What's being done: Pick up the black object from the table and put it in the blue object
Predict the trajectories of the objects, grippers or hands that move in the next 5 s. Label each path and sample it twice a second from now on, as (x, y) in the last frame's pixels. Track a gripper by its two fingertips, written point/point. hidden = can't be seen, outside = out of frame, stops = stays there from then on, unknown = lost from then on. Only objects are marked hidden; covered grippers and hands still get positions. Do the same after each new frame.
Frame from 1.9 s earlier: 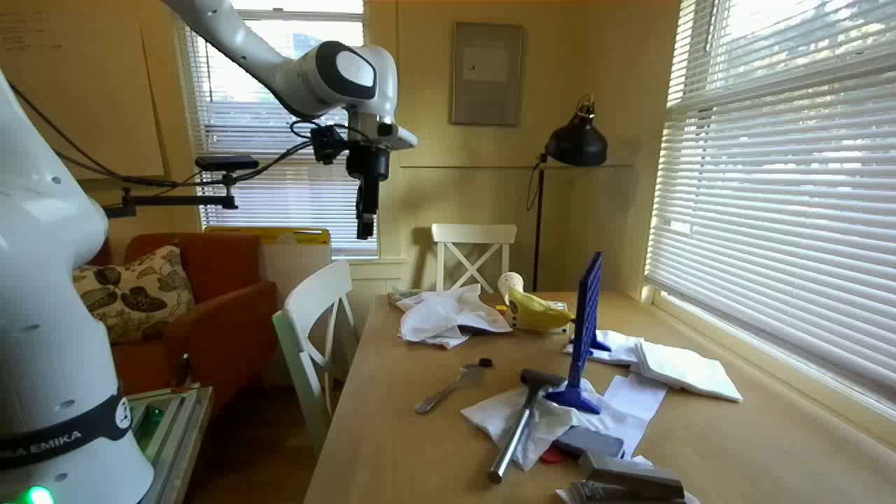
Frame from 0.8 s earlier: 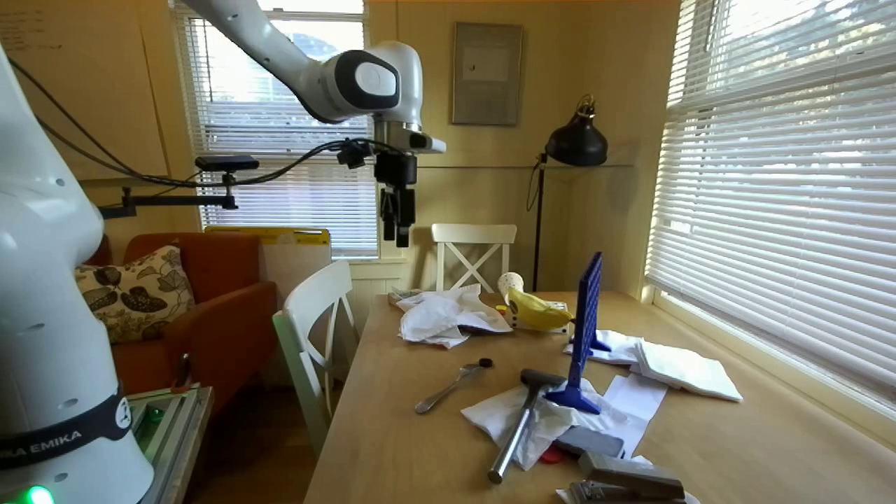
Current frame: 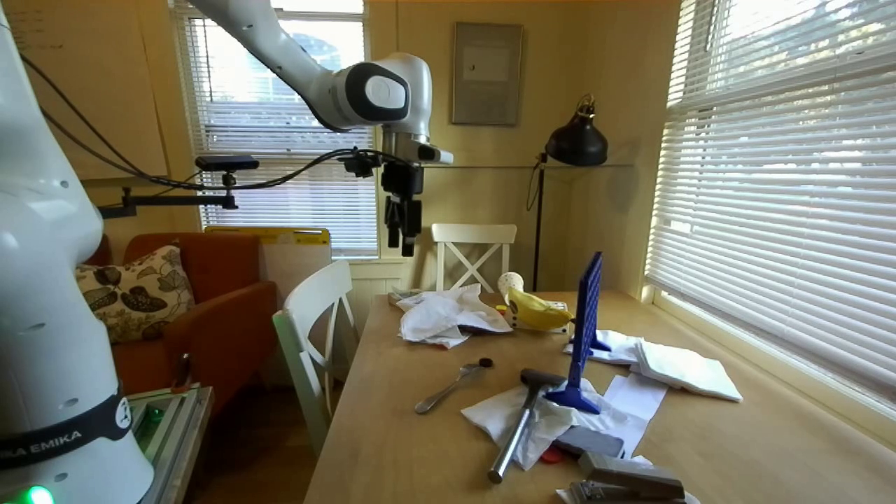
gripper: (409, 256)/(396, 248) (419, 260)/(402, 253) (476, 279)/(437, 277) (521, 308)/(478, 306) (526, 318)/(487, 313) (521, 323)/(484, 317) (511, 342)/(477, 331) (495, 341)/(464, 329) (497, 349)/(467, 336) (501, 368)/(473, 355) (502, 367)/(474, 355)

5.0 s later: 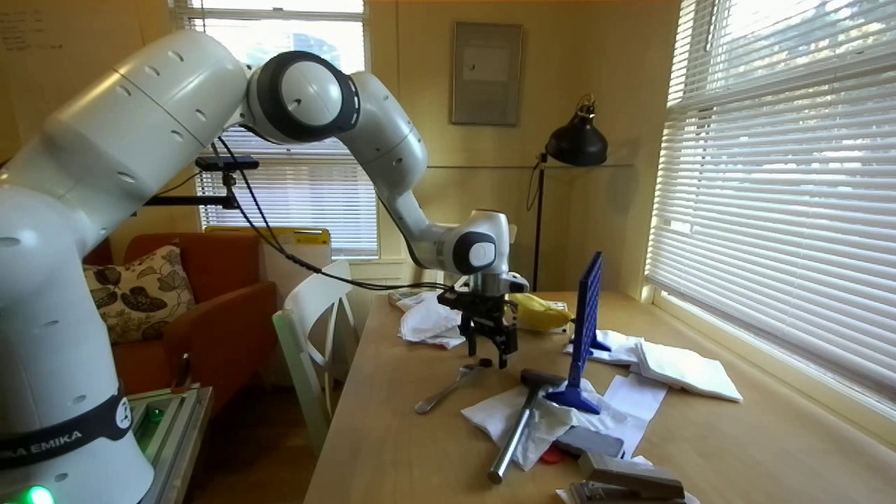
small black disc: (484, 363) (484, 363) (484, 363) (484, 363) (484, 363) (484, 363) (485, 363) (493, 361) (511, 351) (537, 325) (551, 297)
gripper: (502, 367)/(474, 355) (499, 362)/(469, 348) (489, 362)/(459, 347) (495, 369)/(464, 355) (500, 371)/(469, 357) (502, 369)/(471, 356) (502, 370)/(474, 359) (499, 367)/(486, 362) (509, 359)/(497, 355) (544, 327)/(533, 327) (556, 294)/(547, 298)

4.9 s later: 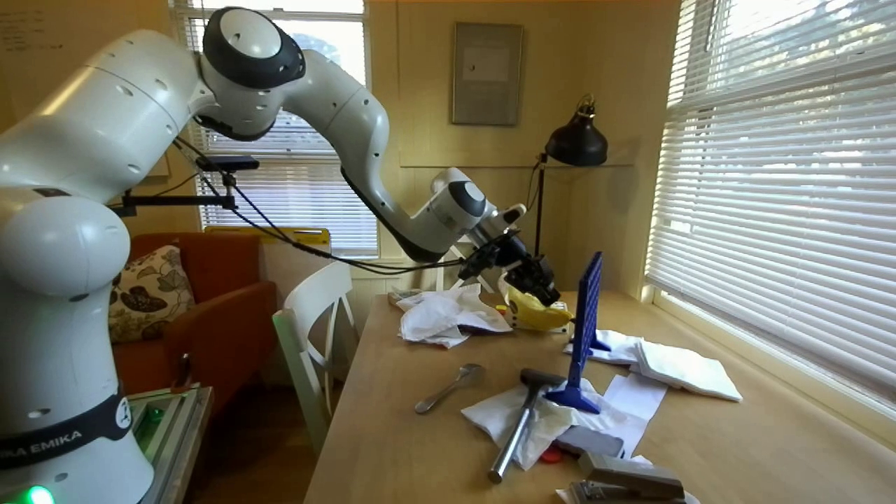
small black disc: (552, 298) (548, 287) (550, 283) (555, 267) (559, 251) (569, 222) (563, 213) (548, 215) (539, 218) (538, 224) (538, 230)
gripper: (556, 297)/(547, 300) (553, 284)/(546, 290) (555, 280)/(549, 286) (558, 277)/(553, 284) (563, 245)/(563, 255) (575, 215)/(575, 225) (566, 208)/(567, 216) (559, 210)/(562, 218) (528, 219)/(533, 226) (525, 221)/(530, 227) (533, 227)/(538, 232)

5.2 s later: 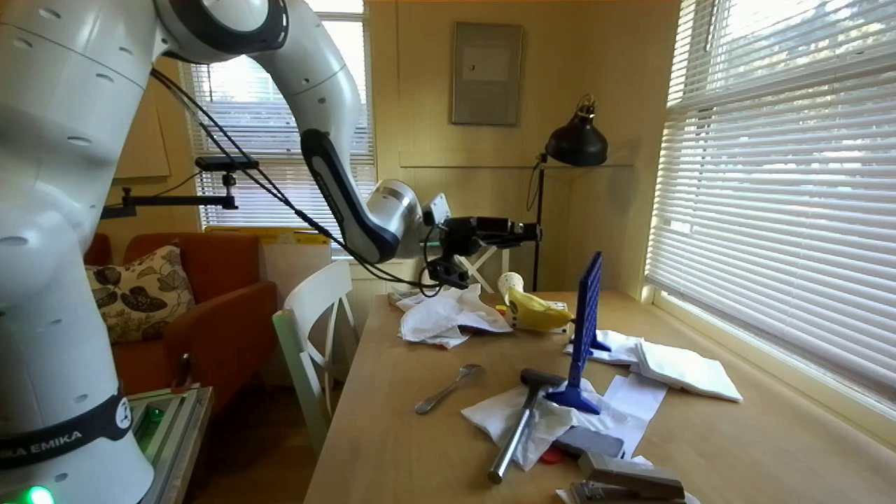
small black disc: (538, 232) (551, 236) (563, 240) (569, 246) (579, 249) (600, 249) (598, 257) (593, 259) (589, 259) stops
gripper: (537, 228)/(541, 233) (556, 236)/(557, 240) (566, 236)/(565, 238) (568, 243)/(568, 244) (579, 247)/(581, 246) (607, 248)/(608, 244) (598, 258)/(600, 255) (596, 260)/(598, 258) (589, 258)/(590, 256) stops

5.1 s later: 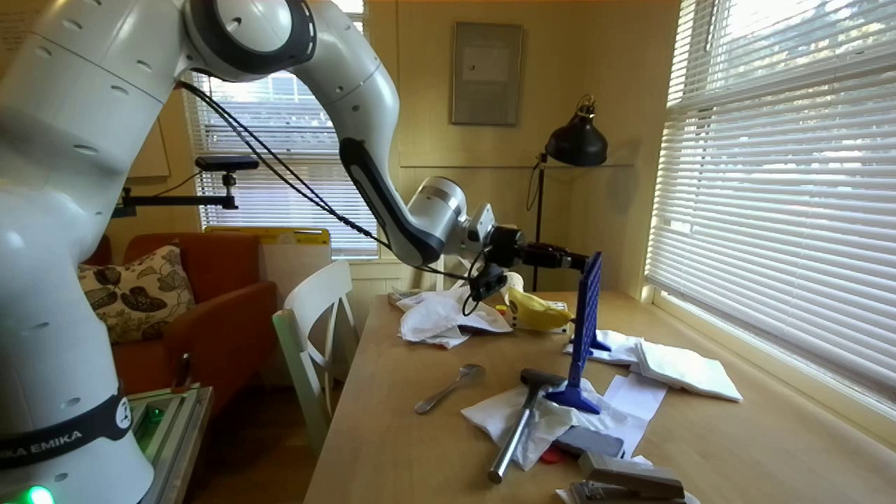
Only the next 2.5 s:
gripper: (585, 263)/(587, 260) (587, 269)/(589, 265) (587, 273)/(589, 268) (580, 273)/(584, 264) (569, 247)/(571, 246) (564, 243)/(560, 242)

